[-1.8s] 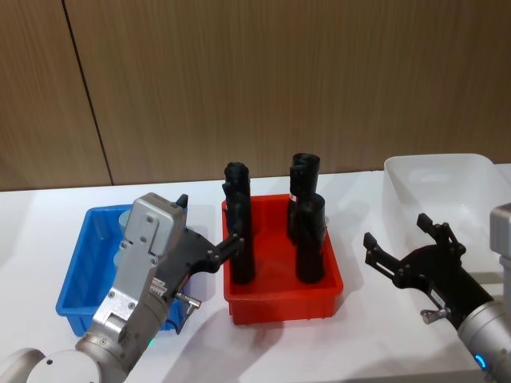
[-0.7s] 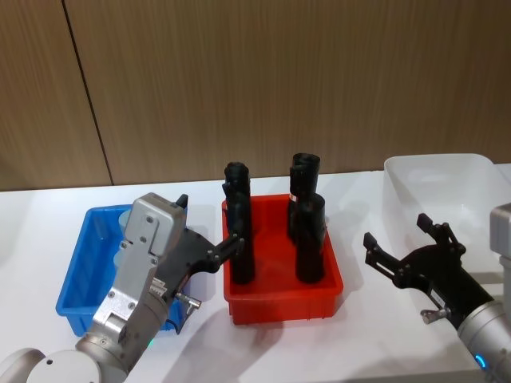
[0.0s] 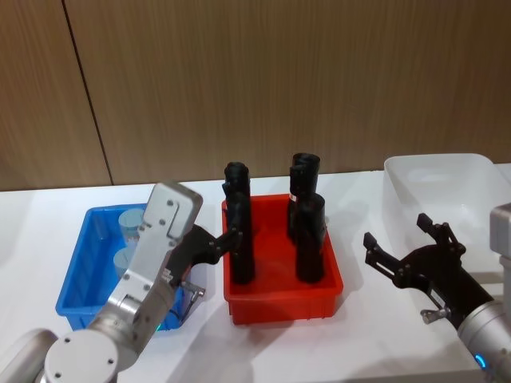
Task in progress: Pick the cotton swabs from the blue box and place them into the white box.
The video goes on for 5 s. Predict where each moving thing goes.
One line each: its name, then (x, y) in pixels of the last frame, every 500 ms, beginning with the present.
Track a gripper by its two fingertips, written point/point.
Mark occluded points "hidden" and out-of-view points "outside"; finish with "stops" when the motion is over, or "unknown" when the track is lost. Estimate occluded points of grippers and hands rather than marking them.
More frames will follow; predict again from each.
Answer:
cotton swab jar with light blue lid: (133, 273) (133, 273) (133, 273) (133, 273) (133, 273) (133, 273) (133, 273) (133, 269) (133, 264) (147, 233) (184, 204)
robot's left gripper: (182, 199)/(233, 223) (154, 206)/(204, 224) (122, 222)/(172, 233) (115, 235)/(163, 240) (114, 248)/(160, 250) (110, 257)/(156, 258) (109, 261)/(154, 262) (115, 264)/(147, 265) (115, 258)/(145, 260) (126, 222)/(157, 227) (163, 189)/(194, 197)

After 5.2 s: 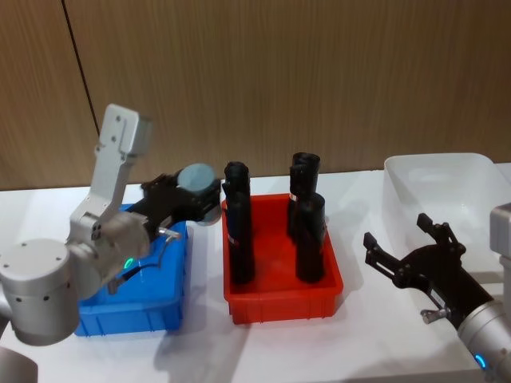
cotton swab jar with light blue lid: (200, 194) (261, 179) (314, 172) (338, 169) (347, 168) (350, 168) (351, 168) (351, 168) (351, 168) (351, 168) (349, 163)
robot's left gripper: (184, 180)/(215, 189) (243, 160)/(273, 174) (304, 150)/(332, 168) (331, 146)/(357, 166) (338, 145)/(364, 165) (340, 144)/(366, 165) stops
robot's right gripper: (367, 236)/(419, 217) (367, 236)/(419, 217) (367, 236)/(419, 217) (367, 236)/(419, 217) (362, 231)/(413, 209) (355, 219)/(405, 193) (349, 208)/(398, 180) (340, 201)/(389, 173) (333, 196)/(381, 167) (333, 189)/(370, 166) (333, 181)/(364, 162)

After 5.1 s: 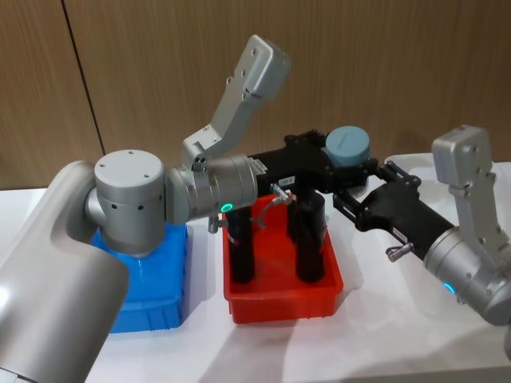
cotton swab jar with light blue lid: (348, 162) (347, 159) (360, 170) (402, 181) (451, 193) (483, 225) (503, 271) stops
robot's left gripper: (338, 142)/(370, 168) (334, 140)/(373, 171) (334, 140)/(373, 171) (334, 139)/(373, 171) (334, 140)/(373, 171) (334, 140)/(373, 171) (334, 140)/(373, 171) (331, 141)/(370, 172) (294, 155)/(335, 186) (252, 172)/(297, 201) (214, 189)/(263, 216)
robot's right gripper: (333, 180)/(363, 161) (331, 177)/(361, 158) (342, 186)/(372, 169) (391, 196)/(422, 183) (441, 200)/(472, 190) (459, 211)/(501, 200) (464, 212)/(509, 200) (463, 212)/(509, 200) (431, 218)/(478, 204) (397, 227)/(445, 210) (369, 235)/(420, 217)

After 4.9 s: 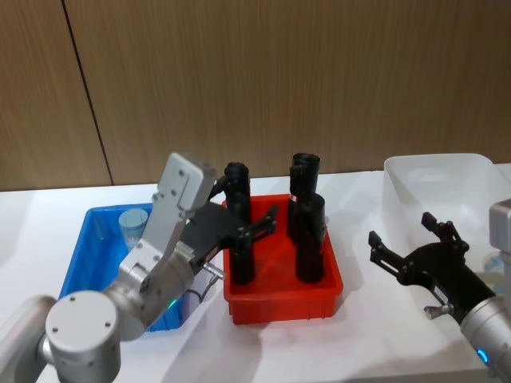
robot's left gripper: (222, 186)/(270, 213) (189, 201)/(240, 226) (184, 204)/(236, 228) stops
robot's right gripper: (371, 234)/(422, 216) (367, 236)/(419, 217) (367, 235)/(418, 217) (357, 234)/(405, 215) (333, 223)/(376, 201) (315, 212)/(353, 189) (303, 209)/(339, 186) (295, 209)/(329, 187) (291, 210)/(323, 188) (290, 208)/(311, 193) (292, 199)/(309, 187)

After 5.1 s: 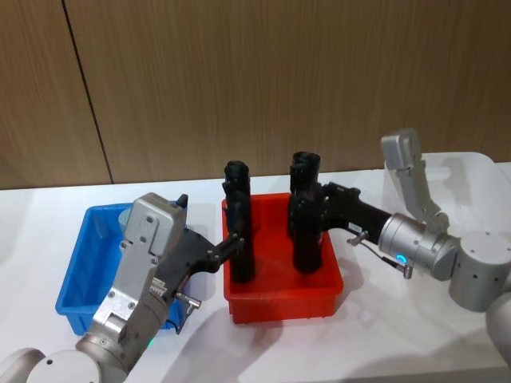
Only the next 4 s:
black roll of garbage bags: (308, 228) (327, 184) (378, 136) (427, 124) (454, 144) (461, 166) (459, 205) (465, 202) (461, 223)
robot's right gripper: (293, 193)/(310, 182) (316, 147)/(334, 136) (366, 96)/(388, 85) (415, 85)/(440, 76) (437, 108)/(461, 101) (444, 129)/(467, 122) (440, 137)/(475, 129) (438, 137)/(480, 128) (439, 134)/(482, 126)

